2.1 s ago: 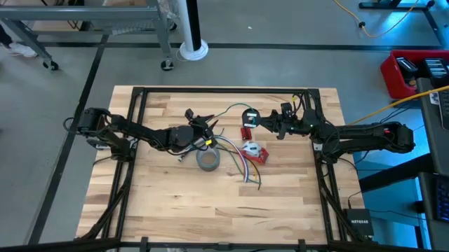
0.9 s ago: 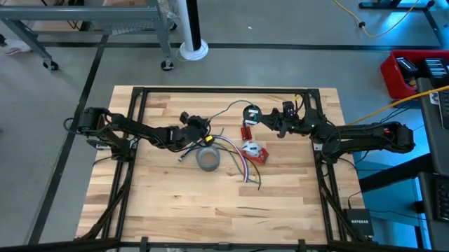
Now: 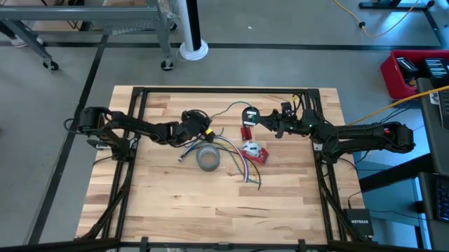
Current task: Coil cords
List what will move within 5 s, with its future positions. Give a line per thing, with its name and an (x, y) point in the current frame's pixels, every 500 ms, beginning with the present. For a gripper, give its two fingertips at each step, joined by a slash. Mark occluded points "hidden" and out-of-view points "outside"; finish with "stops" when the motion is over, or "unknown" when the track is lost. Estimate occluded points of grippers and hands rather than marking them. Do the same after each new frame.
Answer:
black round spool with white labels: (250, 116) (250, 117) (250, 116) (250, 116) (250, 115) (251, 114) (252, 112) (252, 106) (244, 107) stops
thin green cord: (220, 119) (220, 119) (220, 119) (220, 119) (220, 118) (220, 117) (221, 116) (226, 115) (222, 114) (216, 106) (213, 104)
robot's left gripper: (210, 118)/(212, 120) (214, 120)/(218, 123) (216, 117)/(220, 121) (209, 114)/(213, 119) (209, 114)/(213, 119) (209, 115)/(213, 119) (211, 116)/(211, 117) (221, 124)/(221, 124) (223, 117)/(223, 118) (206, 102)/(206, 102) (198, 96)/(198, 96)
robot's right gripper: (255, 118)/(255, 118) (254, 118)/(254, 118) (254, 118)/(254, 118) (254, 118)/(254, 118) (255, 116)/(255, 116) (255, 115)/(255, 115) (256, 114)/(256, 114) (256, 109)/(256, 109) (249, 109)/(249, 109) stops

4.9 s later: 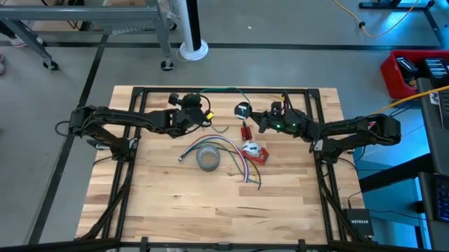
black round spool with white labels: (243, 111) (243, 109) (247, 103) (251, 98) (245, 94) (241, 94) (239, 95) (237, 99) (233, 109) (231, 118) (229, 121)
thin green cord: (213, 104) (210, 107) (214, 113) (217, 118) (222, 120) (227, 121) (232, 123) (236, 127) (232, 133) (224, 137) (216, 133)
robot's left gripper: (199, 94)/(199, 94) (190, 103)/(190, 103) (195, 113)/(195, 113) (209, 125)/(209, 125) (214, 130)/(214, 130) (225, 135)/(225, 135) (232, 139)/(232, 139) (243, 144)/(243, 144) (241, 145)/(241, 146) (235, 137)/(235, 137) (229, 125)/(229, 125)
robot's right gripper: (248, 113)/(248, 113) (249, 111)/(249, 111) (252, 106)/(252, 106) (255, 101)/(255, 101) (252, 94)/(252, 94) (245, 97)/(245, 97) (244, 97)/(245, 97) (241, 101)/(241, 101) (237, 114)/(237, 114) (236, 120)/(236, 120) (235, 124)/(235, 124)

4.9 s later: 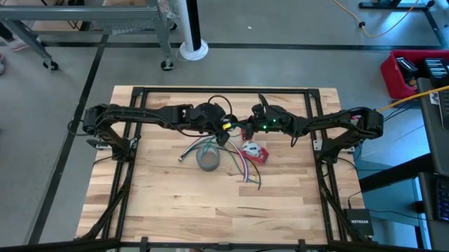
thin green cord: (217, 134) (214, 126) (217, 122) (222, 121) (223, 119) (224, 120) (226, 122) (228, 122) (230, 116) (234, 115) (235, 113)
robot's left gripper: (230, 127)/(230, 127) (218, 111)/(218, 111) (217, 111)/(217, 111) (225, 110)/(225, 110) (228, 104)/(228, 104) (228, 107)/(228, 107) (233, 111)/(233, 111) (237, 108)/(237, 108) (240, 101)/(240, 101) (245, 107)/(245, 107) (248, 94)/(248, 94)

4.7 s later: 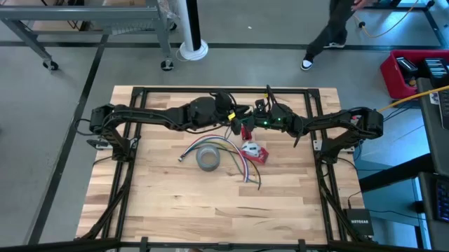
black round spool with white labels: (229, 115) (228, 116) (228, 114) (230, 108) (232, 103) (236, 99) (238, 98) stops
thin green cord: (235, 117) (235, 110) (230, 107) (220, 109) (210, 110) (211, 112) (215, 112) (217, 114) (217, 115) stops
robot's left gripper: (248, 106)/(248, 106) (246, 89)/(246, 89) (240, 78)/(240, 78) (215, 81)/(215, 81) (198, 94)/(198, 94) (197, 104)/(197, 104) (212, 105)/(213, 105) (209, 107)/(209, 107) (214, 112)/(214, 113) (212, 115)/(214, 116) (210, 118)/(210, 118)
robot's right gripper: (233, 116)/(233, 116) (233, 117)/(233, 117) (233, 119)/(233, 119) (233, 115)/(234, 115) (236, 105)/(236, 105) (245, 96)/(245, 96) (245, 98)/(245, 98) (246, 97)/(246, 97) stops

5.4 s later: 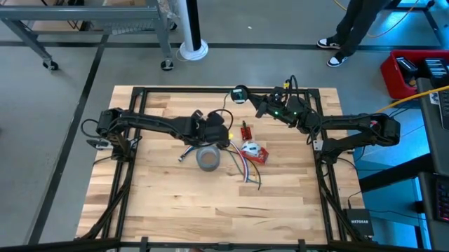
black round spool with white labels: (239, 94) (240, 93) (237, 96) (235, 104) (234, 111) (233, 114) (232, 115) (232, 115) (232, 113) (231, 111) (232, 108)
thin green cord: (225, 118) (232, 118) (235, 122) (234, 126) (232, 128) (229, 128) (222, 124) (217, 118) (214, 117) (211, 117) (211, 115)
robot's left gripper: (217, 124)/(217, 124) (228, 134)/(228, 134) (239, 137)/(239, 137) (245, 139)/(245, 139) (245, 132)/(245, 132) (243, 125)/(243, 125) (236, 115)/(236, 115) (224, 106)/(224, 106) (216, 108)/(217, 108) (210, 110)/(210, 111) (209, 110)/(209, 111)
robot's right gripper: (247, 94)/(247, 94) (248, 92)/(248, 92) (245, 95)/(245, 95) (241, 103)/(241, 103) (240, 110)/(240, 110) (240, 114)/(240, 114) (239, 115)/(239, 115) (239, 114)/(239, 114) (238, 111)/(238, 111) (237, 108)/(237, 108) (238, 104)/(238, 104)

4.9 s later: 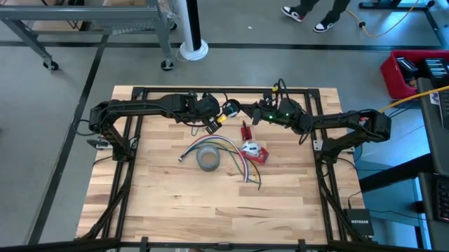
thin green cord: (210, 115) (211, 115) (212, 115) (213, 114) (215, 114) (218, 115) (222, 116) (224, 118) (222, 119) (222, 121) (225, 123)
robot's left gripper: (209, 110)/(209, 111) (205, 114)/(206, 116) (201, 115)/(203, 118) (194, 112)/(196, 115) (196, 114)/(196, 114) (202, 118)/(202, 118) (221, 134)/(221, 134) (226, 135)/(226, 135) (226, 132)/(226, 132) (232, 132)/(232, 132) (238, 135)/(238, 135)
robot's right gripper: (238, 104)/(238, 104) (239, 103)/(239, 103) (239, 103)/(239, 103) (239, 103)/(239, 103) (240, 98)/(240, 98) (241, 96)/(241, 96) (241, 96)/(242, 96) (241, 97)/(241, 97) (239, 103)/(239, 103) (237, 105)/(237, 105) (236, 107)/(236, 107)

